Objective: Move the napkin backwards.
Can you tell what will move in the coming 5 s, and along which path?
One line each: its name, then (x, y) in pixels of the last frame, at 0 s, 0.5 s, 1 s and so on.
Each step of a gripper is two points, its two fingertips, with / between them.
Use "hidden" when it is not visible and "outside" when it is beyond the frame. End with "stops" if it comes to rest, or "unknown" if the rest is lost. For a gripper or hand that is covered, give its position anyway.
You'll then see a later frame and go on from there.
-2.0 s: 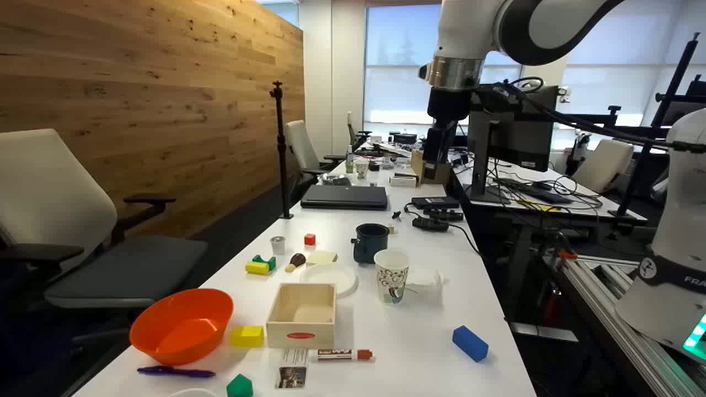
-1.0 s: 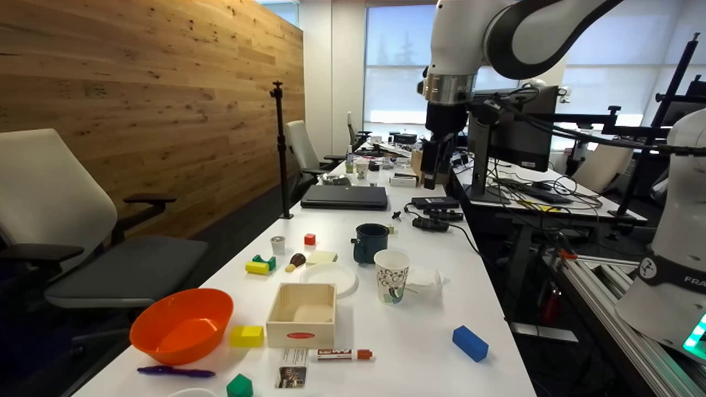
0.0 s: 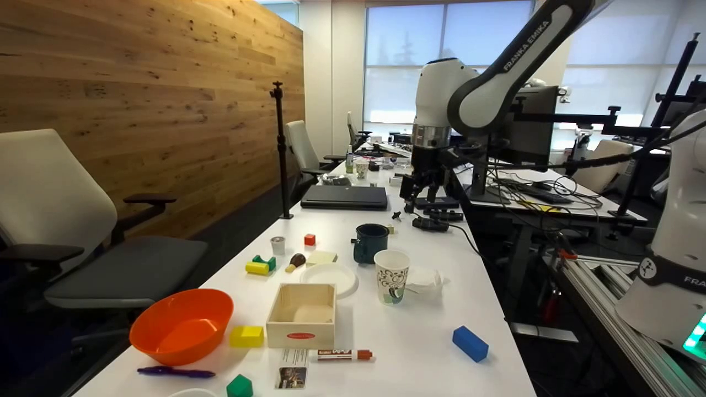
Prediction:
gripper: (429, 202)/(409, 211) (433, 219)/(411, 228) (436, 226)/(414, 236) (443, 243)/(422, 255) (442, 255)/(423, 268) (437, 267)/(422, 281) (437, 272)/(424, 288) (437, 272)/(426, 288) (438, 275)/(427, 292) (432, 282)/(426, 291) (433, 281)/(432, 283)

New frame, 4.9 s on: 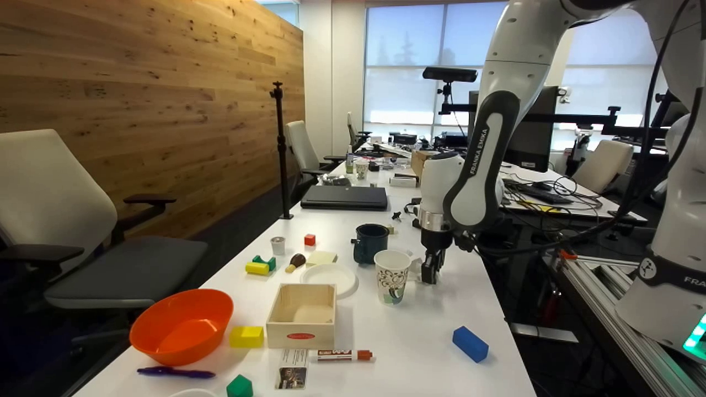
white napkin: (425, 272) (442, 271) (463, 272) (477, 274) (473, 276) (472, 278) (470, 279) (467, 280) (464, 281) stops
gripper: (432, 283)/(431, 285) (443, 269)/(443, 271) (477, 272)/(477, 274) (489, 271)/(490, 274) (487, 272)/(488, 274) (487, 276)/(488, 278) (484, 279)/(485, 282) (481, 274)/(484, 285) (471, 261)/(475, 284) (464, 259)/(466, 283) (456, 259)/(454, 280)

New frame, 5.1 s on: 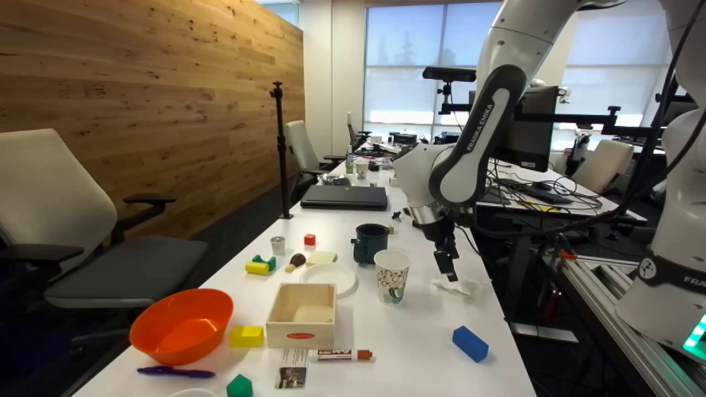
gripper: (455, 258)/(453, 279) (455, 257)/(465, 276) (458, 257)/(477, 272) (455, 261)/(477, 275) (449, 262)/(477, 272) (450, 267)/(482, 271) (446, 268)/(479, 271) (438, 270)/(471, 277) (441, 266)/(472, 274) (438, 274)/(469, 284) (442, 279)/(460, 286)

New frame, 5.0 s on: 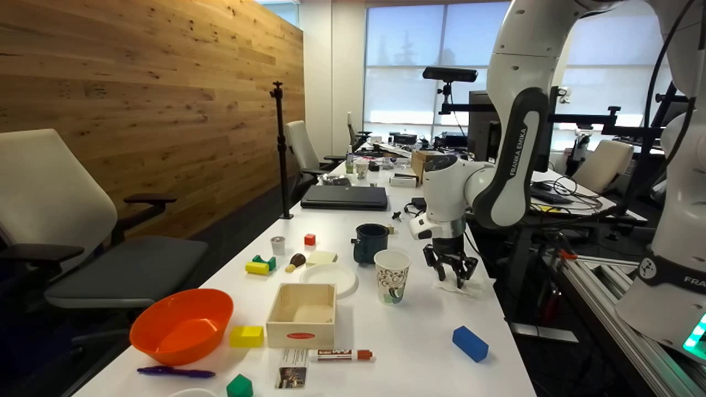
white napkin: (462, 283) (464, 280) (471, 282) (461, 281) (440, 270) (427, 269) (425, 281) stops
gripper: (442, 279)/(460, 286) (448, 278)/(449, 279) (455, 279)/(455, 280) (448, 277)/(448, 278) (426, 268)/(426, 268) (409, 255)/(412, 257) (407, 249)/(422, 260) (408, 258)/(432, 273) (407, 265)/(432, 281) stops

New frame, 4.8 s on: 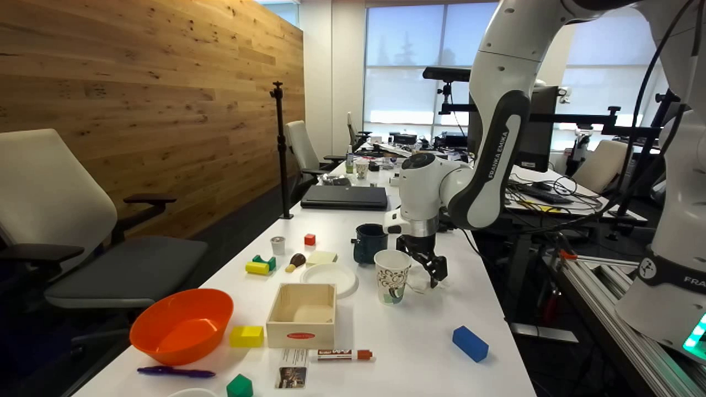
white napkin: (425, 281) (426, 280) (422, 276) (420, 275) (422, 275) (413, 267) (403, 264) (396, 265) (400, 269) stops
gripper: (408, 268)/(432, 285) (409, 267)/(433, 283) (412, 274)/(426, 283) (416, 279)/(419, 281) (425, 283)/(428, 284) (416, 273)/(420, 275) (396, 258)/(399, 259) (393, 266)/(396, 268) (391, 265)/(401, 274) (392, 249)/(412, 263) (413, 236)/(436, 248)

